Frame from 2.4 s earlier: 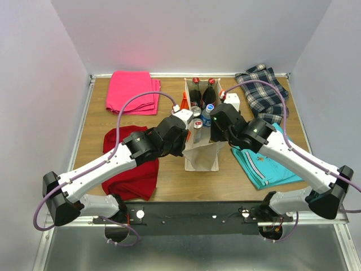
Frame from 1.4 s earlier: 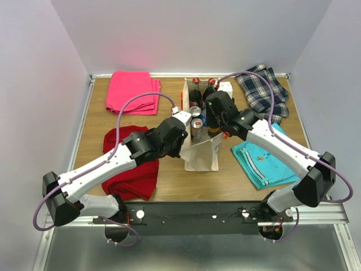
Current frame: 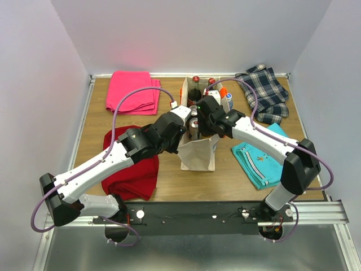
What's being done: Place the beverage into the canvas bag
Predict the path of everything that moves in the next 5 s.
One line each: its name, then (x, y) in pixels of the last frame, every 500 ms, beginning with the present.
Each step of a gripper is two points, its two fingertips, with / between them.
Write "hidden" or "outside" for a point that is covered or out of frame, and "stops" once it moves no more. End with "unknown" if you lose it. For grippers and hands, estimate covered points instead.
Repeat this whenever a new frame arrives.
robot's left gripper: (178, 142)/(178, 142) (176, 142)/(177, 142) (175, 141)/(178, 142) (174, 140)/(178, 142) (174, 140)/(179, 143) (173, 139)/(179, 143) (172, 138)/(180, 143) (171, 136)/(182, 142) (173, 127)/(187, 134) (169, 117)/(183, 122) (166, 116)/(181, 120)
robot's right gripper: (201, 127)/(215, 125) (201, 128)/(215, 127) (201, 128)/(215, 127) (201, 128)/(216, 127) (202, 126)/(219, 126) (201, 123)/(218, 122) (200, 114)/(217, 114) (199, 99)/(218, 99) (208, 86)/(227, 88) (230, 84)/(247, 89) (228, 93)/(239, 96)

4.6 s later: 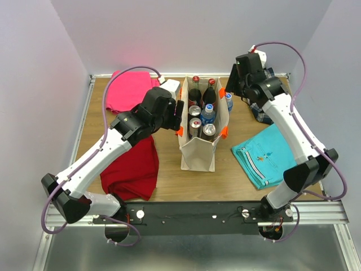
water bottle with blue label: (227, 107) (227, 107) (226, 107) (227, 108) (228, 108) (230, 107) (236, 106) (243, 99) (247, 92) (247, 88) (241, 85)
robot's left gripper: (167, 115)/(181, 120) (166, 116)/(180, 120) (165, 115)/(180, 119) (165, 114)/(180, 118) (166, 114)/(180, 117) (168, 116)/(182, 120) (168, 117)/(182, 121) (169, 118)/(182, 122) (169, 123)/(182, 128) (177, 131)/(186, 135) (181, 130)/(181, 130)
robot's right gripper: (228, 87)/(244, 92) (228, 93)/(239, 96) (225, 95)/(235, 98) (223, 97)/(232, 99) (224, 98)/(232, 100) (228, 93)/(236, 95) (235, 91)/(244, 93) (245, 83)/(254, 86) (254, 73)/(264, 75) (258, 62)/(268, 65) (251, 60)/(260, 62)

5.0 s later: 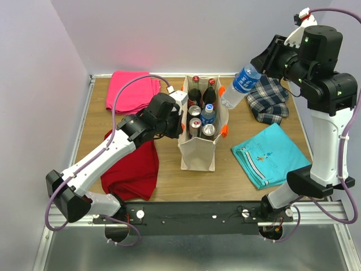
water bottle with blue label: (241, 85) (228, 88) (210, 101) (199, 118) (195, 128) (193, 137) (192, 142) hidden hidden hidden hidden
robot's right gripper: (251, 60)/(260, 62) (239, 60)/(247, 61) (216, 75)/(225, 75) (200, 99)/(209, 97) (190, 114)/(198, 112) (190, 123)/(198, 120) (189, 130)/(197, 127) (188, 133)/(196, 130) (187, 136)/(194, 133) (185, 136)/(193, 133) (183, 135)/(190, 131)

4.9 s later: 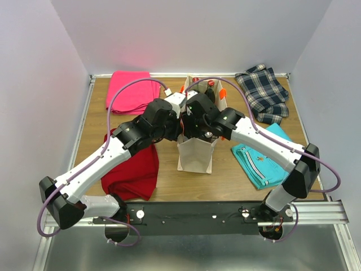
robot's left gripper: (182, 130)/(182, 130) (178, 128)/(183, 130) (175, 123)/(186, 128) (172, 123)/(184, 127) (167, 120)/(181, 125) (162, 117)/(179, 122) (161, 117)/(181, 123) (161, 117)/(181, 123) (161, 116)/(181, 122) (162, 112)/(182, 118) (161, 106)/(181, 111)
robot's right gripper: (183, 135)/(191, 131) (184, 135)/(191, 132) (184, 135)/(191, 132) (183, 135)/(190, 131) (183, 135)/(190, 132) (183, 135)/(190, 132) (182, 136)/(190, 132) (180, 144)/(193, 138) (180, 138)/(194, 132) (180, 132)/(195, 127) (182, 125)/(198, 120)

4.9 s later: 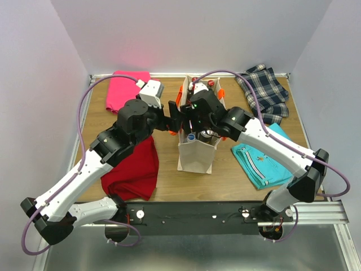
slim silver and blue can: hidden (176, 119) (176, 119) (176, 119) (176, 119) (176, 119) (176, 119) (176, 119) (176, 119) (173, 119) (168, 112)
robot's left gripper: (162, 108)/(182, 113) (146, 92)/(168, 96) (140, 96)/(160, 96) (146, 99)/(164, 99) (152, 95)/(168, 95) (165, 103)/(180, 105) (168, 108)/(183, 112) (169, 110)/(183, 114) (171, 110)/(181, 113) (171, 111)/(180, 113) (162, 99)/(173, 101)
robot's right gripper: (182, 126)/(198, 121) (187, 120)/(203, 116) (197, 100)/(217, 98) (201, 101)/(220, 100) (200, 101)/(219, 100) (200, 101)/(219, 100) (200, 101)/(219, 100) (200, 102)/(219, 101) (200, 103)/(219, 102) (201, 105)/(220, 104) (208, 107)/(227, 106)

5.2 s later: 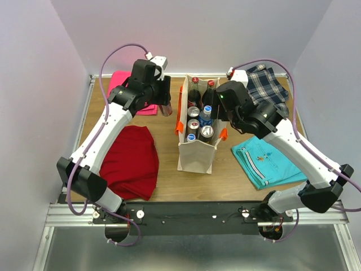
slim silver and blue can: (165, 106) (162, 94) (165, 85) (177, 81) (192, 105) (201, 127) (203, 135) (206, 139) (207, 141) (207, 142) hidden
robot's left gripper: (158, 96)/(170, 98) (152, 82)/(165, 84) (154, 73)/(167, 76) (164, 69)/(176, 73) (183, 81)/(195, 87) (195, 115)/(205, 123) (202, 119)/(211, 127) (202, 126)/(211, 134) (202, 129)/(212, 136) (203, 130)/(213, 137) (203, 135)/(212, 142)
robot's right gripper: (212, 109)/(230, 109) (219, 121)/(233, 122) (221, 126)/(226, 126) (222, 126)/(223, 126) (222, 125)/(223, 126) (222, 125)/(223, 125) (222, 125)/(223, 125) (222, 124)/(222, 124) (222, 121)/(229, 123) (223, 116)/(234, 119) (231, 112)/(243, 117)

